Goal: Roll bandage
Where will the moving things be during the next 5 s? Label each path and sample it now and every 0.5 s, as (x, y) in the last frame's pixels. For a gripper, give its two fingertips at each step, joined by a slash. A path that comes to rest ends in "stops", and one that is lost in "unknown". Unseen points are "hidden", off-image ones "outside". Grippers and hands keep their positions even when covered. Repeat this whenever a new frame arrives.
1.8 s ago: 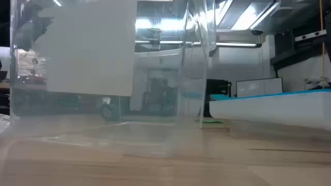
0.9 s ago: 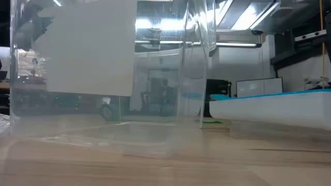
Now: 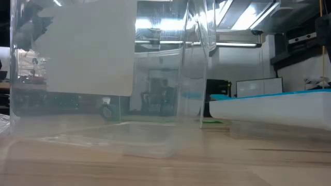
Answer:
robot's left gripper: (91, 45)/(91, 45) (91, 45)/(91, 45) (92, 46)/(92, 46) (92, 33)/(92, 31) (95, 52)/(96, 42) (104, 60)/(108, 49) (108, 80)/(116, 72) (102, 107)/(113, 101) (107, 107)/(118, 100) stops
robot's right gripper: outside (307, 24)/(306, 25) (291, 22)/(291, 22) (270, 15)/(269, 16) (256, 33)/(253, 42) (241, 36)/(242, 44) (226, 70)/(229, 74) (223, 100)/(226, 104) (219, 109)/(221, 112) stops

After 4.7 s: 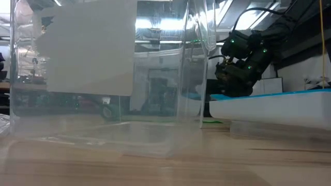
robot's left gripper: (106, 108)/(117, 101) (103, 109)/(112, 104) (103, 110)/(103, 110) (117, 118)/(117, 118) (127, 111)/(127, 111) (128, 109)/(129, 109) (128, 110)/(128, 110) (128, 110)/(128, 110) (124, 113)/(124, 113) (122, 114)/(122, 114) (132, 118)/(132, 118)
robot's right gripper: (219, 109)/(221, 112) (220, 107)/(221, 111) (220, 107)/(220, 110) (220, 107)/(220, 110) (220, 107)/(220, 110) (216, 107)/(217, 109) (209, 102)/(210, 102) (213, 120)/(213, 120) (218, 125)/(218, 125) (219, 126)/(219, 126) (217, 124)/(217, 124)

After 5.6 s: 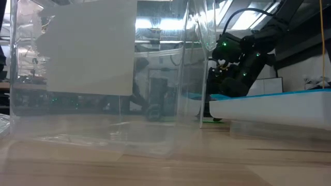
robot's left gripper: (149, 107)/(149, 106) (145, 111)/(145, 111) (145, 116)/(145, 115) (162, 106)/(162, 106) (164, 103)/(164, 103) (155, 102)/(155, 102) (147, 118)/(147, 118) (173, 108)/(173, 108) (181, 95)/(181, 95) (170, 100)/(170, 100) (159, 101)/(160, 101)
robot's right gripper: (219, 125)/(219, 125) (223, 126)/(223, 126) (223, 127)/(223, 127) (222, 126)/(222, 126) (227, 126)/(227, 126) (229, 124)/(229, 124) (229, 124)/(229, 124) (226, 122)/(226, 122) stops

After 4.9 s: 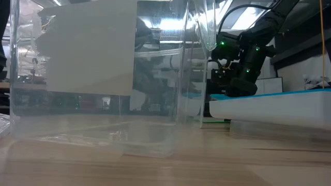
robot's left gripper: (160, 100)/(160, 100) (163, 109)/(163, 109) (170, 113)/(171, 113) (189, 109)/(189, 109) (196, 100)/(196, 100) (184, 94)/(184, 94) (175, 106)/(175, 106) (183, 113)/(183, 113) (197, 103)/(197, 103) (201, 92)/(201, 91) (208, 73)/(208, 73)
robot's right gripper: (227, 122)/(227, 122) (226, 121)/(226, 121) (225, 121)/(225, 121) (225, 121)/(225, 121) (227, 121)/(227, 121) (228, 122)/(228, 122) (228, 122)/(228, 122) (229, 122)/(229, 122) (229, 122)/(229, 122) (227, 112)/(227, 112) (224, 105)/(224, 105)

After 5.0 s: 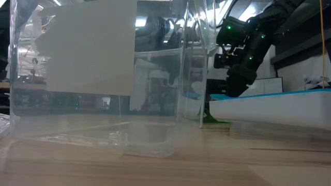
green bandage: (208, 117) (208, 117) (208, 117) (208, 117) (208, 117) (207, 118) (207, 118) (198, 117) (183, 115) (168, 114) (149, 112)
clear plastic container: (111, 71) (111, 71) (111, 71) (111, 71) (110, 72) (108, 72) (106, 73) (105, 73) (104, 74) (103, 74) (98, 78)
robot's left gripper: (208, 73)/(208, 73) (211, 63)/(213, 60) (205, 76)/(205, 76) (199, 81)/(194, 84) (194, 89)/(186, 95) (201, 100)/(192, 108) (198, 104)/(188, 112) (213, 104)/(204, 113) (200, 107)/(195, 112) (176, 107)/(171, 110) (152, 107)/(147, 108)
robot's right gripper: (224, 105)/(224, 105) (231, 95)/(231, 95) (235, 69)/(235, 70) (237, 63)/(237, 63) (236, 63)/(236, 63) (236, 63)/(237, 63) (236, 63)/(237, 63) (236, 63)/(236, 63) (237, 63)/(237, 63) (232, 69)/(232, 69) (210, 79)/(210, 79)

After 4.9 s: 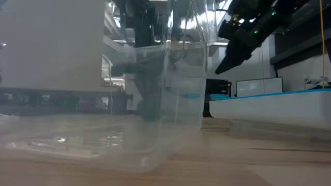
green bandage: (150, 112) (143, 113) (144, 113) (145, 113) (144, 113) (143, 114) (141, 113) (140, 113) (138, 113) stops
clear plastic container: (98, 78) (98, 78) (98, 78) (98, 78) (97, 83) (98, 86) (98, 87) (98, 89) (97, 90) (96, 90) (93, 91)
robot's left gripper: (156, 104)/(152, 105) (149, 112)/(144, 113) (151, 112)/(146, 113) (153, 112)/(148, 113) (154, 112)/(149, 114) (161, 106)/(157, 108) (150, 107)/(143, 109) (151, 106)/(143, 109) (151, 102)/(145, 106) (154, 88)/(152, 89) (148, 92)/(148, 92)
robot's right gripper: (215, 73)/(215, 74) (194, 102)/(193, 102) (183, 107)/(183, 107) (183, 108)/(182, 108) (182, 121)/(182, 121) (183, 122)/(183, 122) stops

